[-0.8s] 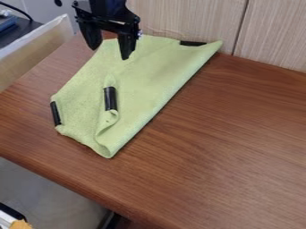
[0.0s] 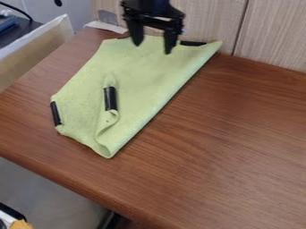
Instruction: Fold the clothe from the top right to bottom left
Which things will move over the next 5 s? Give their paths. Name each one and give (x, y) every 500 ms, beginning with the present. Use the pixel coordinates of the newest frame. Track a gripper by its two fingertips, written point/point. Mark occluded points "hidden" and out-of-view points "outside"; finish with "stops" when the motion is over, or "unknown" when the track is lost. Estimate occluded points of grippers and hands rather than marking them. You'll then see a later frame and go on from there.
green cloth with black tape: (125, 86) (125, 86) (125, 86) (123, 87) (121, 88) (118, 88) (111, 96) (105, 106) (102, 108) (100, 105) (99, 104)
black robot gripper: (137, 45)/(167, 54) (169, 48)/(197, 57) (186, 47)/(210, 55) (182, 42)/(200, 48) (177, 36)/(189, 40) (163, 28)/(170, 31) (122, 43)/(132, 46) (95, 67)/(105, 70) (82, 74)/(104, 79) (87, 43)/(117, 52) (89, 24)/(125, 35)

